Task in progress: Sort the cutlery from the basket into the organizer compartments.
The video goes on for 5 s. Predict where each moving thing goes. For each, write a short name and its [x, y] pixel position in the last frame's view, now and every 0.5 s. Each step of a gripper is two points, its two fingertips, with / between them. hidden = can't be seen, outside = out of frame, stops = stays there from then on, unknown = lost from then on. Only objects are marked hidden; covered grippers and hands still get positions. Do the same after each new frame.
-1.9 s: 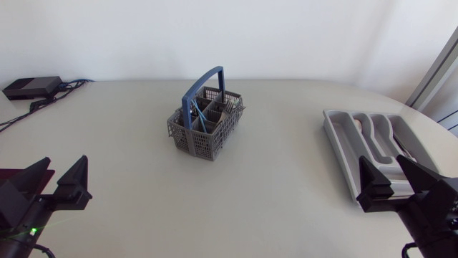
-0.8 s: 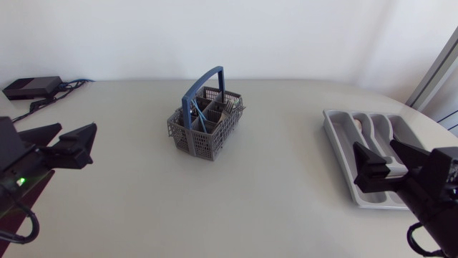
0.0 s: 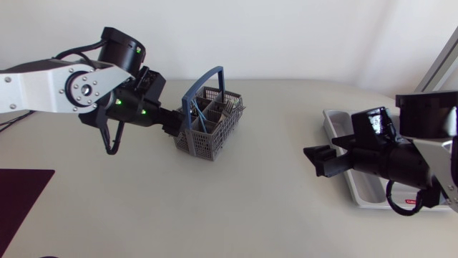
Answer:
gray cutlery basket with blue handle: [205, 121] [205, 121] [204, 125] [202, 134] [199, 143] [198, 149] [196, 150] [205, 152] [209, 152] [211, 150] [219, 145]
silver fork: [213, 130] [213, 130] [212, 135] [211, 146] [209, 157] [208, 163] [206, 164] [208, 165] [210, 164] [207, 161] [207, 153]
silver fork: [221, 120] [221, 120] [220, 125] [218, 136] [216, 147] [215, 153] [214, 155] [216, 156] [217, 156] [227, 152] [232, 151]
robot's left gripper: [160, 121]/[184, 131] [183, 119]/[200, 125] [187, 122]/[191, 124] [172, 154]/[178, 158] [152, 150]/[170, 165] [150, 185]/[151, 187] [161, 174]/[161, 174] [164, 166]/[164, 166] [167, 159]/[167, 159] [170, 153]/[170, 154] [176, 140]/[177, 140]
robot's right gripper: [303, 151]/[333, 142] [295, 159]/[323, 148] [295, 159]/[323, 148] [289, 161]/[317, 148] [273, 147]/[295, 136] [256, 123]/[259, 122] [235, 119]/[236, 119] [234, 137]/[234, 137] [262, 135]/[263, 135] [255, 145]/[255, 145] [260, 154]/[261, 154]

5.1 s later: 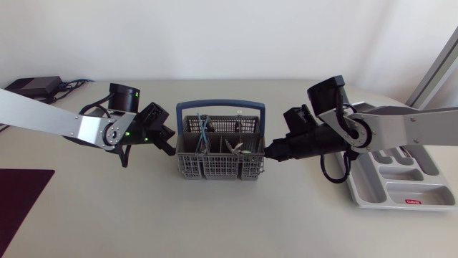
gray cutlery basket with blue handle: [220, 144] [218, 145] [213, 144] [211, 143] stops
silver fork: [207, 151] [203, 152] [200, 150] [198, 150] [198, 150] [198, 150] [198, 150] [198, 149] [199, 147] [189, 135] [181, 121]
silver fork: [233, 150] [229, 151] [224, 150] [222, 149] stops
robot's left gripper: [177, 137]/[177, 137] [174, 139]/[174, 140] [169, 138]/[169, 138] [155, 130]/[160, 135] [181, 137]/[187, 143] [187, 143]/[196, 151] [191, 146]/[199, 153] [195, 147]/[197, 148] [193, 141]/[193, 141] [180, 122]/[180, 123] [165, 102]/[165, 103]
robot's right gripper: [260, 155]/[261, 155] [256, 158]/[257, 158] [254, 154]/[256, 154] [264, 146]/[280, 140] [269, 152]/[290, 142] [268, 149]/[291, 137] [269, 150]/[292, 138] [269, 149]/[293, 137] [267, 149]/[291, 137] [263, 153]/[287, 139] [254, 151]/[277, 131]

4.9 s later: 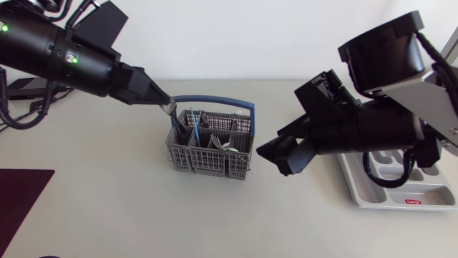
silver fork: [176, 120] [203, 125] [229, 130] [246, 140] [256, 154] [258, 157] [258, 159] [257, 166] [305, 144] [353, 123] [380, 120]
robot's left gripper: [169, 108]/[169, 108] [165, 99]/[165, 99] [212, 119]/[212, 119] [246, 143]/[246, 143] [251, 149]/[251, 149] [251, 149]/[251, 149] [251, 149]/[251, 149] [243, 124]/[251, 129] [203, 84]/[218, 88] [193, 114]/[209, 130] [201, 122]/[215, 144]
robot's right gripper: [255, 154]/[279, 136] [251, 155]/[277, 123] [264, 175]/[284, 132] [255, 178]/[273, 137] [251, 169]/[263, 141] [254, 167]/[258, 156] [253, 166]/[254, 163] [257, 176]/[257, 176] [302, 148]/[302, 148] [352, 126]/[352, 126] [380, 122]/[380, 122]

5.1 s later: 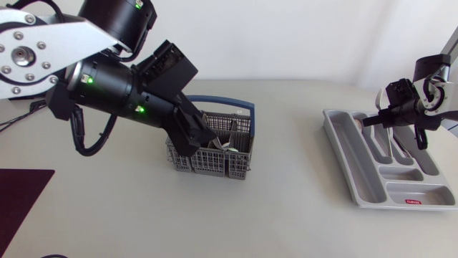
silver fork: [385, 120] [389, 127] [386, 135] [380, 141] [380, 142] [380, 142] [380, 142] hidden hidden hidden hidden
silver fork: [219, 147] [219, 147] [219, 147] [219, 147] [219, 147] [219, 147] [219, 147] [219, 147] [220, 147] [223, 146] [227, 138]
robot's left gripper: [201, 123]/[216, 144] [203, 123]/[217, 146] [201, 127]/[215, 151] [202, 129]/[215, 154] [208, 137]/[217, 165] [210, 132]/[210, 160] [211, 131]/[208, 155] [215, 131]/[211, 148] [216, 142]/[214, 149] [215, 148]/[215, 150] [220, 135]/[220, 136]
robot's right gripper: [383, 121]/[383, 121] [388, 128]/[388, 128] [386, 136]/[386, 136] [377, 138]/[393, 136] [360, 124]/[386, 118] [314, 154]/[337, 134] [282, 179]/[301, 149] [273, 184]/[290, 153] [260, 190]/[275, 159] [256, 189]/[270, 158] [255, 187]/[269, 156]

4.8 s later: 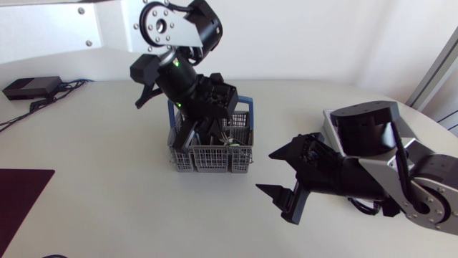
silver fork: [225, 142] [228, 133] [236, 125] [240, 128] [241, 142] [241, 142] [270, 143] [334, 122] [373, 119] [390, 123] [392, 128]
robot's left gripper: [219, 143]/[219, 143] [218, 130]/[218, 130] [222, 122]/[222, 122] [222, 127]/[222, 127] [219, 143]/[219, 143] [225, 133]/[222, 138] [236, 67]/[234, 95] [228, 66]/[236, 93] [223, 90]/[232, 115] [219, 98]/[230, 122] [216, 105]/[227, 128]
robot's right gripper: [255, 188]/[270, 157] [254, 187]/[269, 156] [248, 171]/[265, 140] [240, 155]/[258, 124] [238, 141]/[245, 129] [242, 143]/[243, 142] [266, 148]/[266, 148] [330, 131]/[330, 131] [369, 131]/[369, 131] [393, 125]/[393, 125] [393, 133]/[393, 133]

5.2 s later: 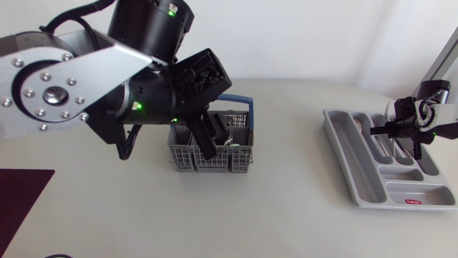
silver fork: [391, 130] [386, 138] [383, 142] stops
robot's left gripper: [216, 105]/[227, 128] [214, 112]/[225, 135] [211, 119]/[222, 140] [218, 139]/[227, 158] [221, 133]/[232, 150] [223, 133]/[233, 146] [221, 135]/[231, 148] [221, 136]/[230, 148] [219, 133]/[228, 144] [219, 138]/[225, 145] [218, 140]/[218, 141]
robot's right gripper: [391, 133]/[391, 133] [382, 138]/[388, 137] [382, 124]/[403, 123] [361, 123]/[388, 118] [343, 135]/[369, 128] [333, 139]/[359, 132] [333, 139]/[359, 131] [332, 139]/[359, 131] stops

